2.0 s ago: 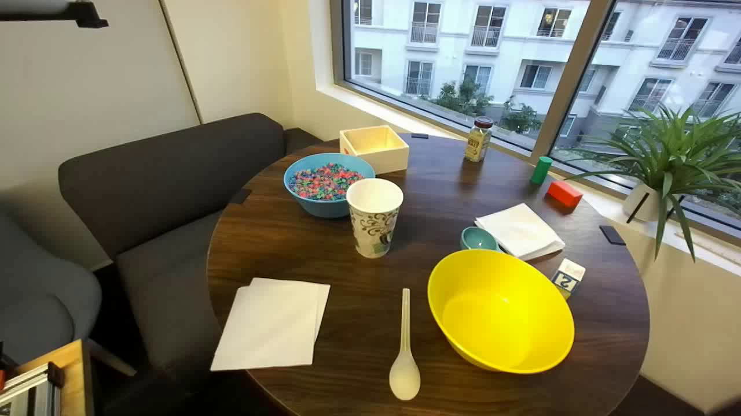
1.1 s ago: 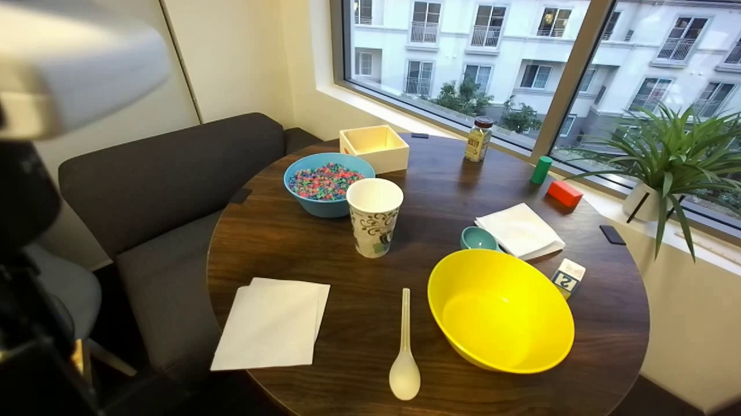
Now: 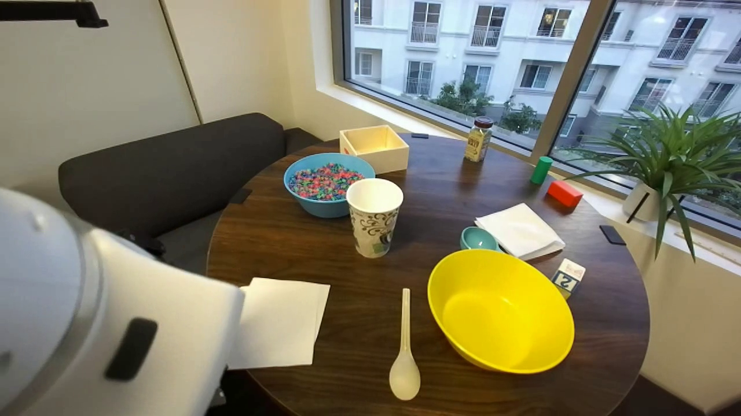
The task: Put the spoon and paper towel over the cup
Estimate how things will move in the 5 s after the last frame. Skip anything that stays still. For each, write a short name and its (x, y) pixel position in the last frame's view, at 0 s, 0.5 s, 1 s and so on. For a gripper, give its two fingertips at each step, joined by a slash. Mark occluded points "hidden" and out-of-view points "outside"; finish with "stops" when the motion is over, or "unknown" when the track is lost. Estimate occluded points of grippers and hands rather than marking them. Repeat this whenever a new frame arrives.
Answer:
gripper: (217, 369)/(184, 291) (210, 384)/(184, 305) (194, 399)/(176, 319) (205, 393)/(189, 318) (211, 387)/(198, 316) (212, 367)/(206, 335) (210, 353)/(209, 352) (220, 368)/(211, 328) (232, 370)/(215, 306) (227, 363)/(220, 335) (221, 348)/(220, 343)

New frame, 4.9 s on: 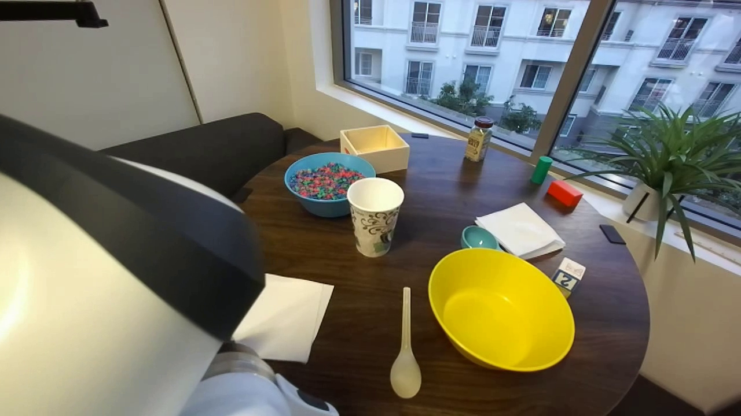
white paper towel: (273, 318) (282, 313) (284, 319) (279, 338) (273, 359) (279, 323) (284, 286) (309, 232) (352, 193) (374, 174) (378, 167)
gripper: (222, 352)/(219, 342) (226, 337)/(225, 334) (229, 329)/(227, 326) (225, 333)/(223, 329) (227, 323)/(224, 319) (235, 301)/(232, 298) (255, 248)/(251, 246) (289, 185)/(284, 185) (342, 152)/(337, 153) (370, 132)/(366, 133) (363, 137)/(360, 138)

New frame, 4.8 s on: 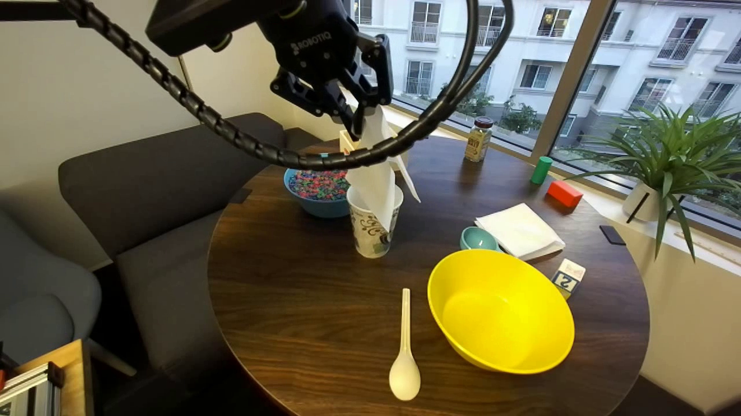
white paper towel: (377, 168) (378, 165) (380, 162) (388, 158) (386, 157) (379, 164) (377, 172) (374, 178) (370, 183) stops
gripper: (365, 136)/(361, 137) (363, 137)/(360, 138) (373, 127)/(369, 129) (375, 138)/(371, 140) (367, 136)/(364, 137) (360, 147)/(357, 148) (353, 159)/(350, 160) (346, 169)/(344, 170) (338, 182)/(335, 182) (346, 191)/(343, 191) (350, 187)/(347, 186)

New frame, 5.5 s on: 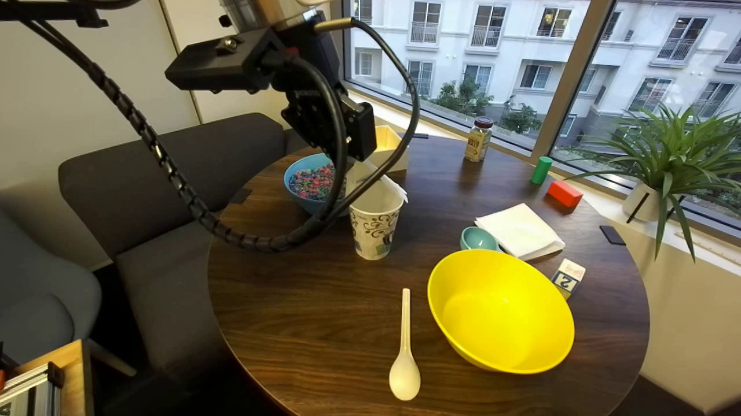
white paper towel: (370, 185) (368, 198) (372, 202) (375, 200) (373, 202) (372, 204) (371, 206) (375, 204) stops
gripper: (352, 175)/(349, 174) (343, 202)/(340, 201) (370, 199)/(367, 198) (380, 192)/(377, 191) (375, 201)/(373, 199) (377, 220)/(375, 218) (378, 219)/(375, 216) (380, 216)/(378, 213) (391, 203)/(389, 200) (380, 211)/(378, 208) (378, 224)/(377, 221)

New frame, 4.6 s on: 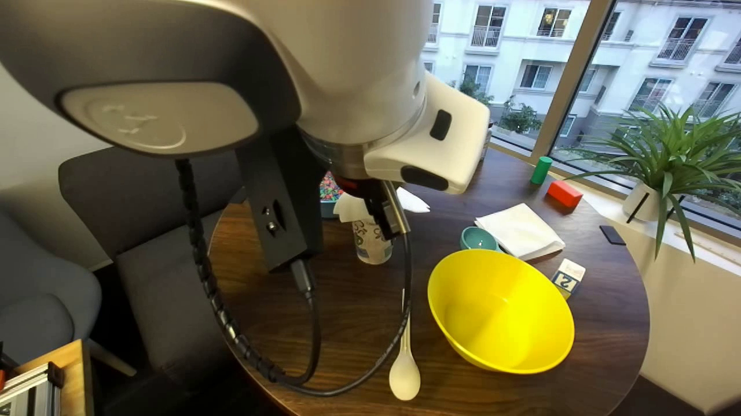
gripper: (379, 214)/(378, 211) (378, 226)/(376, 223) (388, 250)/(375, 214) (406, 289)/(377, 228) (405, 307)/(366, 250) (404, 319)/(366, 261) (399, 339)/(361, 283) (405, 351)/(363, 297) (411, 358)/(367, 309) (417, 359)/(371, 314) (405, 357)/(361, 313)

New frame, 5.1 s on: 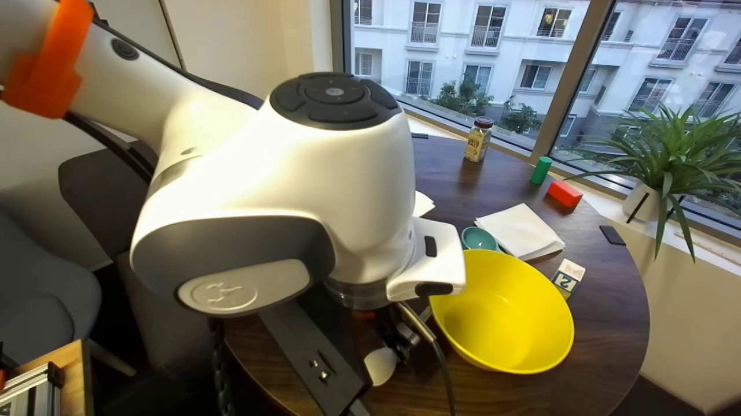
cream plastic spoon: (395, 347) (392, 341) (394, 339) (394, 336) (393, 329) (394, 305) (397, 261) (392, 214) (378, 177) (379, 181) (380, 184)
large yellow bowl: (500, 311) (500, 311) (500, 311) (500, 311) (505, 313) (515, 317) stops
gripper: (402, 356)/(359, 312) (395, 349)/(365, 318) (405, 357)/(369, 318) (397, 343)/(387, 332) (397, 336)/(389, 328) (405, 307)/(396, 300) (403, 271)/(394, 265) (407, 207)/(398, 202) (386, 181)/(378, 176) (384, 187)/(376, 182) (384, 193)/(377, 188)

